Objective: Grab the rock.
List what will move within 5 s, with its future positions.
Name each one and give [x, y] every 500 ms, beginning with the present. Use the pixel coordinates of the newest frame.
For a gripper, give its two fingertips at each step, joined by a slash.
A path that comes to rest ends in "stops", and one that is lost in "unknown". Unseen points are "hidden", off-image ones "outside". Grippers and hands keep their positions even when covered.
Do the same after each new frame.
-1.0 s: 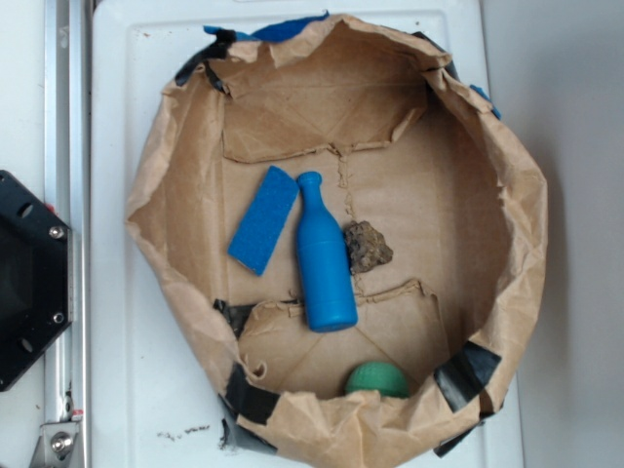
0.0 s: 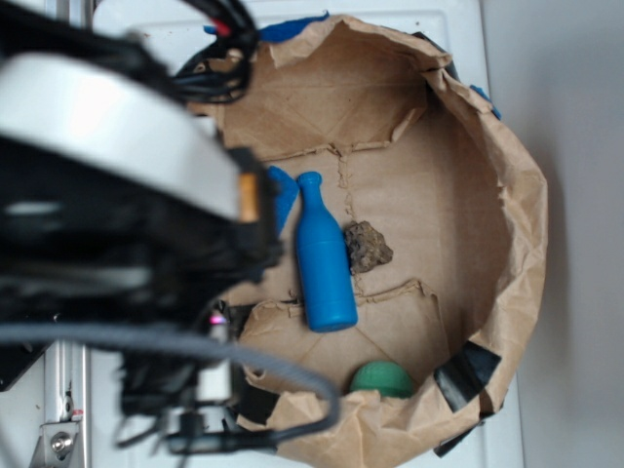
blue plastic bottle: [324, 256] [324, 256] [324, 256] [324, 256] [324, 256] [316, 257] [318, 257] [320, 257] [321, 257] [350, 249] [378, 241]
robot's right gripper: [211, 173]/[223, 316] [388, 163]/[420, 267] [395, 184]/[421, 279] [411, 182]/[437, 274] [368, 186]/[394, 273] [349, 192]/[373, 276] [354, 197]/[379, 277] [362, 210]/[381, 277] [361, 211]/[380, 277] [352, 177]/[368, 254] [321, 117]/[331, 212]

